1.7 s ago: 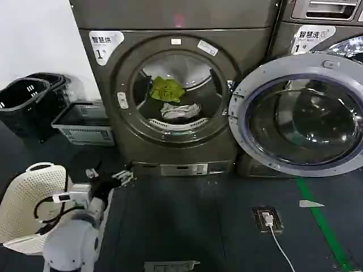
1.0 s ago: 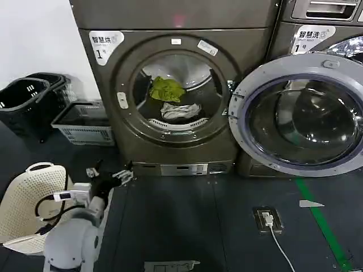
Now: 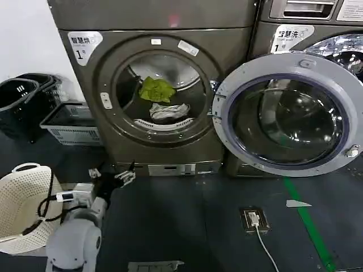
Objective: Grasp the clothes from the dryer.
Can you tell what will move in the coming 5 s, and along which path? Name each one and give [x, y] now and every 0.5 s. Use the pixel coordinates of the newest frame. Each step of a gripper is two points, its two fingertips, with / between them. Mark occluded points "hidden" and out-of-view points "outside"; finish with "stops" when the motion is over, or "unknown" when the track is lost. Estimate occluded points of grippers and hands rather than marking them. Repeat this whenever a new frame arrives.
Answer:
grey garment: [170, 112] [166, 112] [161, 112] [158, 112] [158, 116] [157, 119] [157, 123] [157, 129] [157, 134] [156, 140] [155, 146]

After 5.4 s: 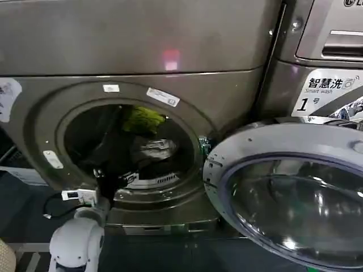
grey garment: [154, 151] [154, 157] [154, 161] [154, 164] [154, 167] stops
left gripper: [108, 160]/[137, 162] [109, 160]/[138, 162] [109, 159]/[138, 162] [106, 158]/[137, 160] [104, 156]/[136, 158] [110, 150]/[138, 160] [126, 157]/[143, 171] [133, 161]/[150, 173] [134, 166]/[153, 174] [137, 169]/[153, 173] [142, 169]/[152, 172]

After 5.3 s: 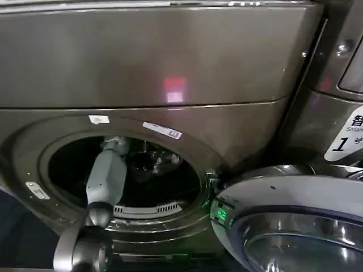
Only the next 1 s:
left gripper: [145, 169]/[150, 171] [139, 158]/[144, 160] [133, 147]/[137, 149]

